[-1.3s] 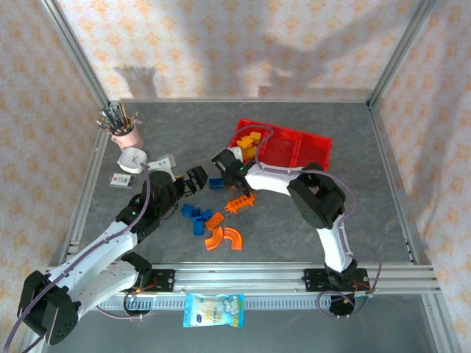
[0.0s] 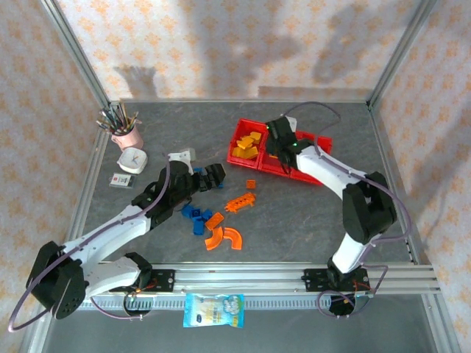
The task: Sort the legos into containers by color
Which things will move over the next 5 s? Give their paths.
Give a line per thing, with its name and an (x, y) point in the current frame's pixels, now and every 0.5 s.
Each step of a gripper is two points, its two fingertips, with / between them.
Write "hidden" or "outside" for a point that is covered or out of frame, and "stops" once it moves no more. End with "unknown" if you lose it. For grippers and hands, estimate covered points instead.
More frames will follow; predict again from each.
small square orange lego: (251, 184) (251, 184) (251, 184) (251, 184) hidden hidden hidden hidden hidden hidden (277, 160)
robot's left gripper: (200, 173)/(221, 167) (209, 168)/(230, 163) (209, 165)/(230, 160) (198, 172)/(220, 167) (195, 175)/(216, 170) (193, 176)/(215, 169) (193, 175)/(214, 169) (198, 171)/(219, 166) (211, 170)/(232, 165) (214, 168)/(235, 163) (209, 167)/(230, 162)
robot's right gripper: (273, 143)/(280, 145) (274, 139)/(283, 141) (275, 137)/(285, 139) (261, 166)/(275, 167) (245, 184)/(260, 185) (243, 183)/(255, 183) (246, 183)/(253, 183) (256, 161)/(264, 162) (275, 148)/(283, 150) (271, 145)/(282, 147) (267, 153)/(279, 155)

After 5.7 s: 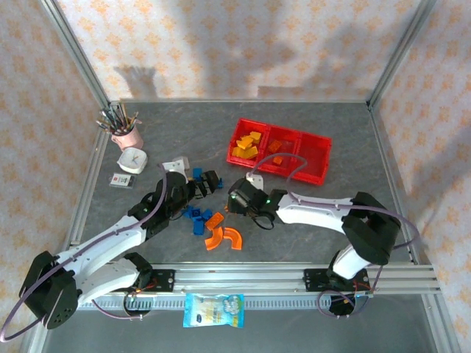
long orange lego chassis: (240, 202) (240, 202) (240, 202) (240, 204) (241, 202) (250, 189) (266, 163) (273, 152) stops
robot's left gripper: (192, 179)/(214, 173) (187, 179)/(209, 173) (180, 179)/(202, 172) (179, 179)/(201, 171) (178, 180)/(200, 172) (179, 181)/(201, 173) (198, 177)/(219, 171) (204, 172)/(225, 166) (200, 167)/(221, 161) (186, 178)/(207, 172) (174, 185)/(196, 177)
robot's right gripper: (234, 202)/(253, 203) (226, 199)/(245, 203) (224, 189)/(240, 193) (230, 197)/(242, 198) (234, 198)/(241, 197) (245, 182)/(251, 182) (274, 153)/(281, 155) (273, 139)/(283, 141) (267, 141)/(281, 144) (240, 183)/(257, 182) (216, 213)/(233, 209)

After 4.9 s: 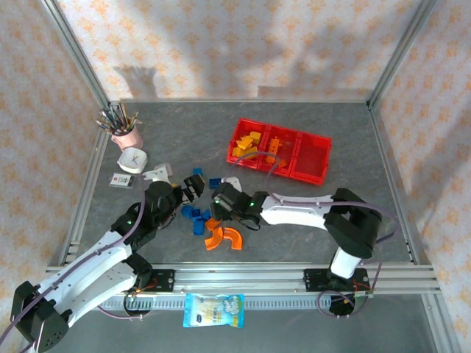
rectangular orange lego brick: (214, 221) (214, 221) (216, 224) hidden hidden hidden hidden hidden hidden hidden (286, 153)
robot's left gripper: (176, 185)/(198, 177) (170, 187)/(192, 178) (169, 187)/(191, 178) (168, 187)/(190, 178) (167, 186)/(189, 177) (165, 186)/(186, 176) (164, 187)/(186, 177) (166, 183)/(187, 174) (189, 174)/(210, 167) (201, 169)/(222, 163) (200, 167)/(220, 161)
robot's right gripper: (217, 208)/(235, 204) (212, 216)/(228, 212) (207, 217)/(225, 212) (211, 220)/(231, 216) (214, 223)/(233, 218) (207, 226)/(228, 221) (212, 225)/(227, 221) (227, 204)/(241, 201) (274, 155)/(288, 157) (275, 139)/(291, 142) (271, 136)/(291, 139)

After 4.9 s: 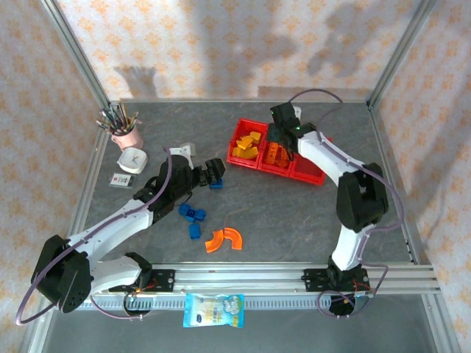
curved orange lego: (234, 238) (234, 238) (234, 238) hidden hidden hidden hidden hidden hidden (287, 149) (287, 149)
robot's left gripper: (200, 168)/(221, 162) (193, 172)/(214, 167) (182, 188)/(202, 182) (174, 195)/(195, 186) (174, 195)/(195, 186) (174, 195)/(195, 186) (179, 192)/(200, 184) (191, 177)/(212, 169) (197, 169)/(217, 162) (191, 168)/(211, 162) (175, 182)/(196, 173)
robot's right gripper: (274, 134)/(293, 137) (253, 169)/(274, 167) (228, 221)/(247, 211) (225, 243)/(244, 232) (231, 242)/(247, 234) (235, 238)/(243, 234) (252, 201)/(260, 200) (279, 146)/(288, 148) (275, 138)/(291, 141) (256, 159)/(274, 158) (229, 214)/(244, 202)

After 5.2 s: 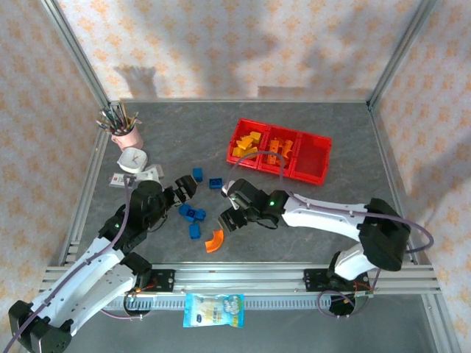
curved orange lego: (215, 242) (215, 242) (223, 231) (243, 203) (263, 175) hidden hidden hidden (277, 150) stops
robot's left gripper: (169, 188)/(191, 178) (160, 195)/(182, 184) (157, 198)/(178, 186) (157, 198)/(178, 186) (168, 191)/(189, 181) (181, 180)/(202, 171) (181, 175)/(202, 166) (172, 175)/(193, 166) (161, 183)/(182, 171) stops
robot's right gripper: (224, 220)/(239, 208) (207, 228)/(224, 223) (213, 234)/(227, 231) (219, 231)/(226, 230) (251, 173)/(259, 174) (284, 141)/(291, 142) (271, 133)/(286, 134) (240, 157)/(258, 156) (212, 176)/(230, 171) (209, 180)/(227, 176) (214, 181)/(224, 178)

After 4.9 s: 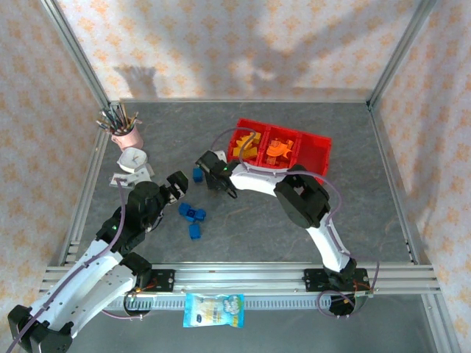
robot's left gripper: (158, 186)/(180, 174) (163, 186)/(185, 175) (185, 176)/(206, 169) (212, 172)/(233, 169) (208, 169)/(230, 166) (191, 175)/(213, 170) (167, 185)/(189, 175) (159, 188)/(181, 176) (159, 188)/(181, 176) (162, 188)/(184, 176) (182, 180)/(203, 172)
robot's right gripper: (213, 181)/(224, 179) (221, 173)/(231, 171) (279, 146)/(291, 148) (309, 146)/(321, 151) (295, 141)/(313, 147) (242, 160)/(262, 160) (198, 176)/(218, 172) (190, 175)/(205, 171) (195, 175)/(203, 173) (208, 171)/(215, 170) (261, 155)/(269, 156)

